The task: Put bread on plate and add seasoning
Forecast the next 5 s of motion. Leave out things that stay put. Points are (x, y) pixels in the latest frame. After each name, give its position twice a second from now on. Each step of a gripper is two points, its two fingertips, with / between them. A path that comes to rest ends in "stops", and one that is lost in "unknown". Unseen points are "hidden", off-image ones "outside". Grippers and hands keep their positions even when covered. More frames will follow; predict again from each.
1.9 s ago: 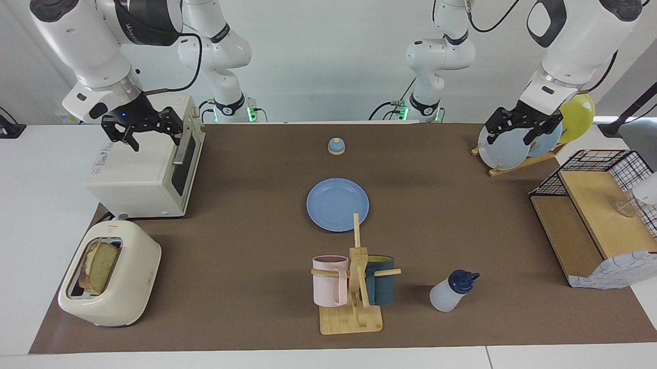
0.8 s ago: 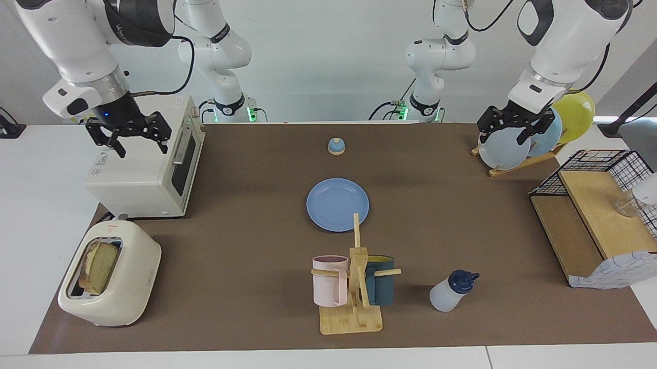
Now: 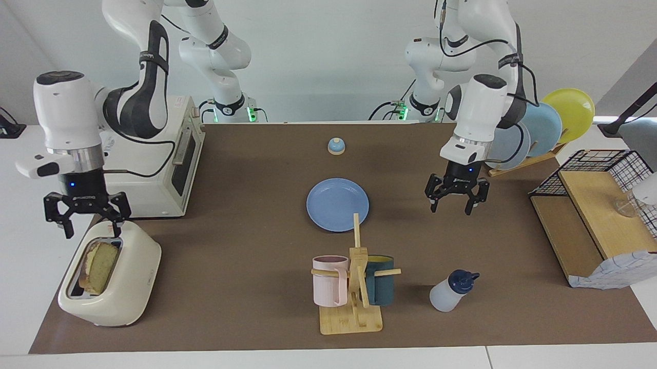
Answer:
slice of bread: (99, 268) (99, 268) (99, 268) (94, 246) (112, 219) (155, 210) (283, 181) (305, 180) (344, 194) (345, 195) (335, 197)
seasoning bottle with blue cap: (452, 291) (452, 291) (452, 291) (452, 291) (452, 291) (452, 291) (452, 291) (452, 291) (461, 295) (465, 289) (459, 229)
robot's left gripper: (436, 210)/(468, 213) (430, 242)/(461, 244) (429, 268)/(460, 266) (432, 283)/(463, 280) (434, 290)/(466, 286) (435, 292)/(466, 288) (437, 293)/(469, 290) (437, 294)/(468, 290) (453, 301)/(470, 299) (458, 294)/(472, 293) (452, 232)/(469, 236)
robot's right gripper: (71, 235)/(115, 234) (73, 258)/(109, 257) (88, 260)/(103, 260) (91, 245)/(95, 244) (98, 211)/(102, 210) (191, 184)/(194, 183) (286, 169)/(289, 168) (335, 174)/(338, 173) (345, 184)/(347, 183) (343, 185)/(346, 184) (326, 189)/(328, 188)

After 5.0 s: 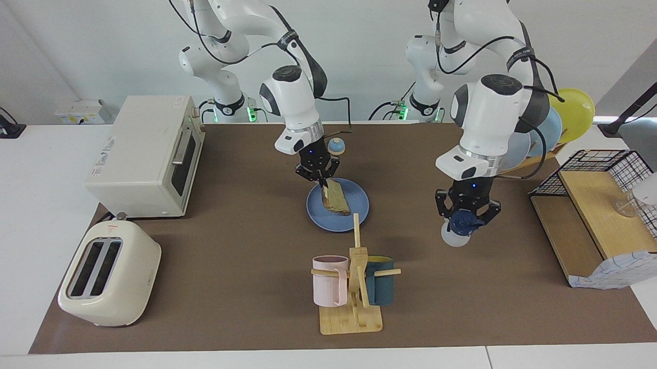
seasoning bottle with blue cap: (459, 228) (441, 186) (425, 154) (421, 146) (417, 144) stops
robot's left gripper: (452, 231)/(468, 234) (435, 179)/(446, 187) (420, 149)/(427, 159) (416, 143)/(422, 153) (412, 142)/(417, 152) stops
robot's right gripper: (325, 189)/(327, 188) (313, 189)/(334, 184) (309, 180)/(338, 174) (329, 141)/(359, 133) (354, 125)/(376, 117) (378, 124)/(399, 115) (386, 125)/(401, 118) (392, 123)/(404, 117) (394, 125)/(400, 122) (395, 125)/(399, 123) (395, 126)/(396, 125)

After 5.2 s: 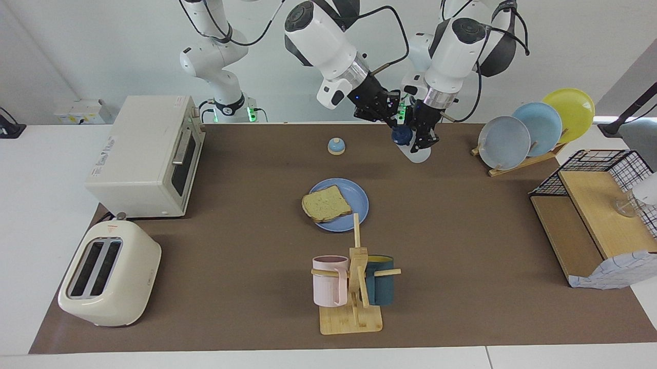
seasoning bottle with blue cap: (412, 144) (410, 143) (410, 143) (414, 145) (410, 153) (394, 166) (388, 178) (387, 188) (372, 185) (373, 192) (380, 197)
robot's left gripper: (408, 142)/(414, 151) (405, 141)/(411, 150) (406, 141)/(412, 150) (412, 142)/(419, 151) (409, 151)/(415, 159) (387, 171)/(392, 180) (389, 177)/(393, 185) (391, 187)/(392, 194) (376, 184)/(373, 191) (379, 193)/(376, 199) (379, 194)/(376, 201)
robot's right gripper: (394, 125)/(395, 125) (387, 130)/(391, 129) (350, 142)/(376, 136) (239, 140)/(272, 142) (174, 139)/(210, 140) (159, 142)/(196, 141) (150, 142)/(187, 142) (137, 146)/(174, 147) stops

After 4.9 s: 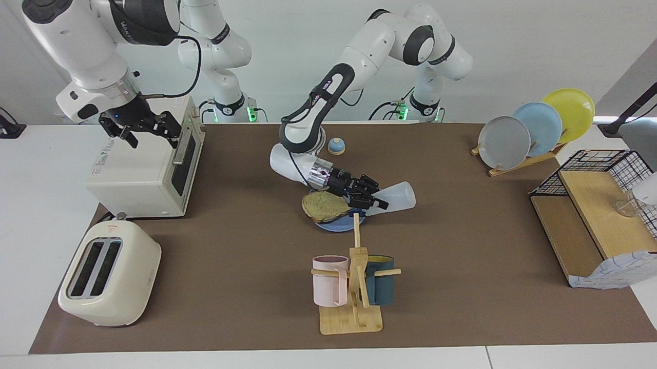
seasoning bottle with blue cap: (386, 200) (364, 187) (373, 193) (375, 181) (420, 174) (460, 206) (465, 231) (456, 265) (450, 274) stops
robot's left gripper: (388, 198)/(385, 206) (366, 185)/(362, 191) (387, 197)/(384, 205) (371, 179)/(370, 185) (420, 170)/(433, 175) (454, 209)/(471, 213) (455, 248)/(471, 250) (448, 271)/(463, 272) (444, 278)/(457, 279) (441, 278)/(458, 279) (436, 276)/(461, 278)

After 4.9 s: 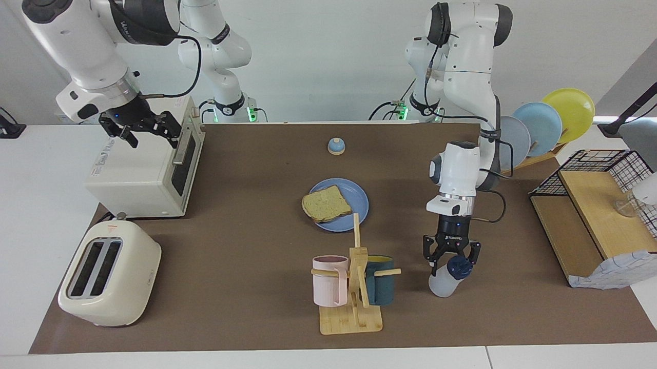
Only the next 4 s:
robot's left gripper: (437, 276)/(461, 278) (436, 275)/(465, 277) (427, 236)/(459, 240) (400, 171)/(434, 177) (463, 128)/(501, 132) (503, 113)/(539, 117) (503, 112)/(540, 115) (499, 120)/(534, 123) (493, 127)/(528, 130)

